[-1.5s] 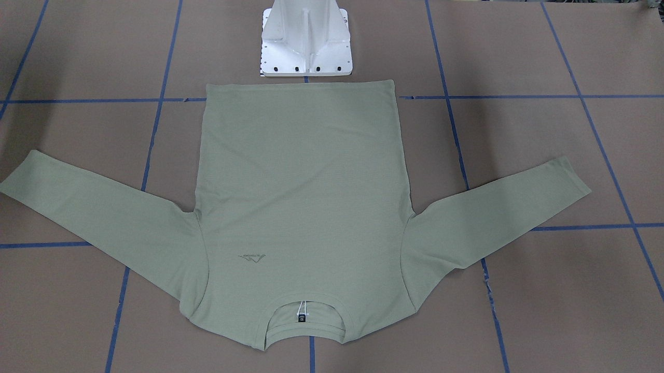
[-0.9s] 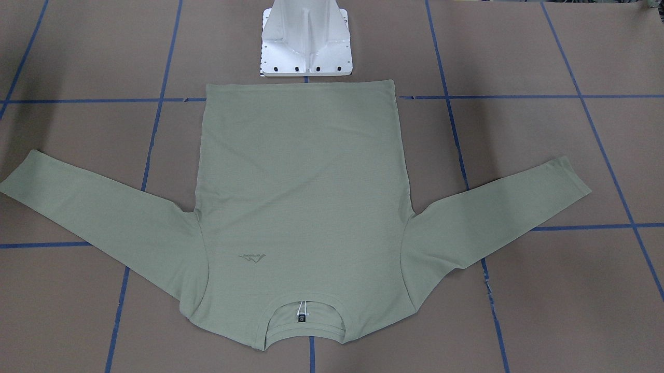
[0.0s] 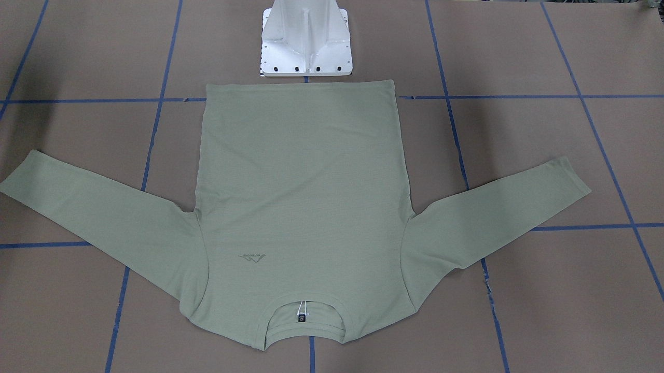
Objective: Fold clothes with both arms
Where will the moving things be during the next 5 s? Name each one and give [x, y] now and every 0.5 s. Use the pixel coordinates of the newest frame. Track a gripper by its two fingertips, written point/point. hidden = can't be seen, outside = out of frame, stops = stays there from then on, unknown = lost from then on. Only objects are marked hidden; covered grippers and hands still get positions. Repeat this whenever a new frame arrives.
robot's right gripper: outside outside [21, 186]/outside [18, 181]/outside [19, 183]/outside [19, 185]/outside [18, 186]/outside [13, 188]/[3, 189] [12, 187]/[10, 187] [17, 175]/[15, 175] [63, 182]/[61, 182]

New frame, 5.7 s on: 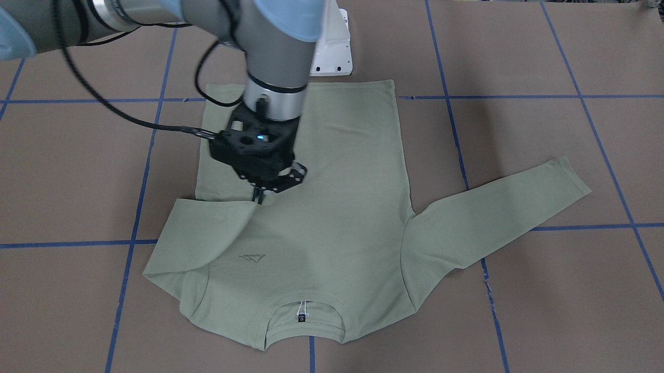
robot's left gripper: outside outside outside outside outside outside [655, 182]/[623, 173] [598, 186]/[578, 180] [591, 191]/[574, 187] stops
robot's right gripper: [257, 201]/[255, 200] [344, 205]/[342, 204] [384, 204]/[382, 204] [414, 205]/[395, 201] [418, 212]/[367, 203] [289, 214]/[235, 217] [153, 190]/[97, 202] [124, 175]/[68, 188] stops

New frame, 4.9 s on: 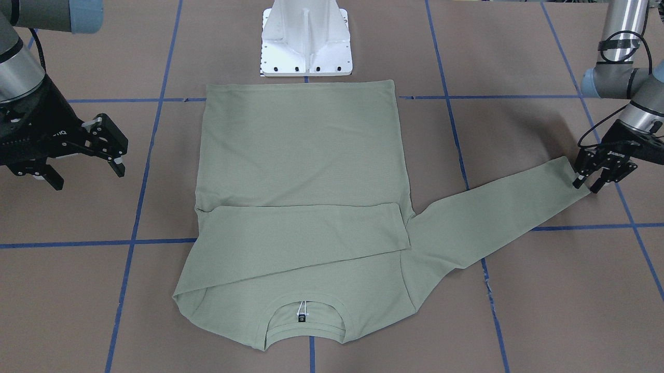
green long-sleeved shirt: [327, 214] [327, 214] [327, 214] [327, 214] [323, 215] [317, 215] [311, 215] [307, 216] stops
robot's left gripper: [591, 192]/[575, 188] [586, 192]/[577, 190] [580, 191]/[579, 190] [578, 191]/[577, 191] [557, 192]/[555, 191] [473, 207]/[471, 207] [340, 236]/[339, 237] [266, 228]/[265, 228] [232, 220]/[231, 220] [225, 222]/[217, 225] [242, 201]/[201, 206]

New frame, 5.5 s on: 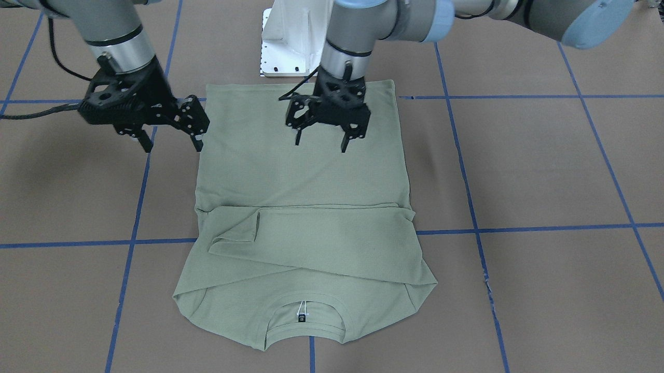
robot's left gripper: [338, 152]/[297, 145] [399, 118]/[362, 111] [409, 99]/[383, 95] [397, 87]/[380, 88] [394, 82]/[377, 82] [395, 84]/[379, 84] [391, 84]/[378, 85] [387, 85]/[382, 85] [384, 82]/[384, 82] [375, 70]/[374, 70] [371, 66]/[370, 66]
robot's right gripper: [199, 149]/[154, 150] [255, 94]/[218, 94] [242, 77]/[213, 80] [234, 76]/[207, 78] [233, 77]/[206, 79] [233, 79]/[206, 80] [233, 79]/[206, 81] [233, 80]/[206, 81] [233, 81]/[206, 83] [223, 86]/[202, 83] [218, 90]/[201, 86]

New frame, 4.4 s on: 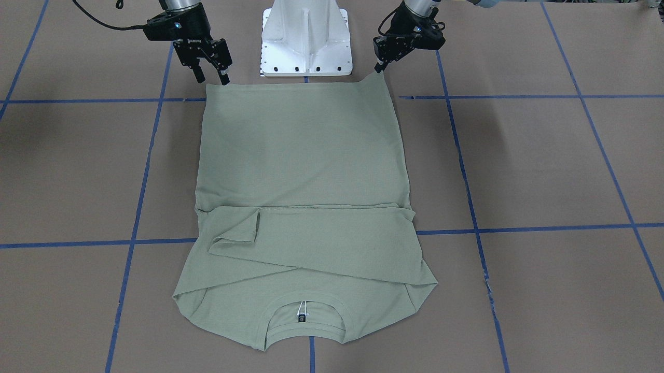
green long-sleeved shirt: [304, 214] [304, 214] [304, 214] [304, 213] [304, 213] [304, 213] [304, 209] [306, 192] [307, 181] [309, 204] [311, 218]
robot's left gripper: [378, 73]/[377, 73] [372, 66]/[371, 66] [371, 66]/[370, 66] [371, 66]/[370, 66] [371, 66]/[370, 66] [371, 66]/[370, 66] [370, 54]/[369, 54] outside [381, 39]/[380, 39] [398, 110]/[397, 110] [427, 177]/[426, 177]
robot's right gripper: [226, 85]/[203, 83] [219, 89]/[202, 84] [218, 92]/[201, 87] [218, 93]/[201, 88] [220, 92]/[205, 88] [217, 92]/[216, 92] [214, 81]/[213, 80] [199, 36]/[198, 36] [220, 66]/[219, 65] [222, 141]/[221, 141] [210, 194]/[209, 194]

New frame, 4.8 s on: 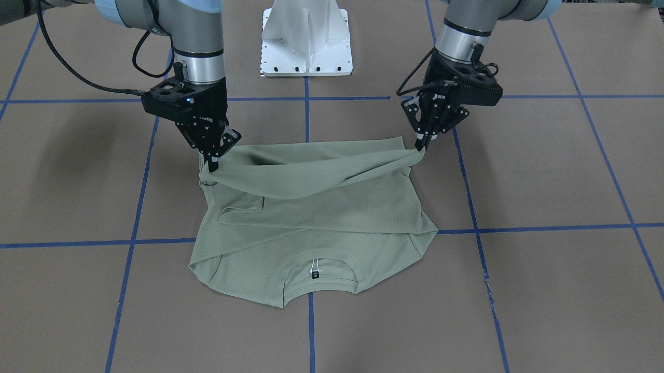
green long-sleeved shirt: [310, 218] [311, 220] [311, 221] [311, 222] [311, 223] [311, 223] [311, 223] [311, 223] [311, 223] [317, 224] [337, 230]
robot's left gripper: [418, 148]/[417, 148] [430, 218]/[429, 218] [434, 243]/[433, 243] [434, 247]/[433, 247] [434, 247]/[433, 247] [440, 246]/[428, 246] [454, 205]/[417, 201] [425, 160]/[394, 155] [409, 151]/[386, 149] [396, 152]/[396, 152] [410, 159]/[409, 159]
robot's right gripper: [213, 171]/[211, 170] [206, 227]/[205, 227] [201, 241]/[200, 241] [199, 252]/[197, 251] [193, 267]/[192, 267] [200, 272]/[190, 268] [223, 255]/[185, 248] [223, 249]/[183, 242] stops

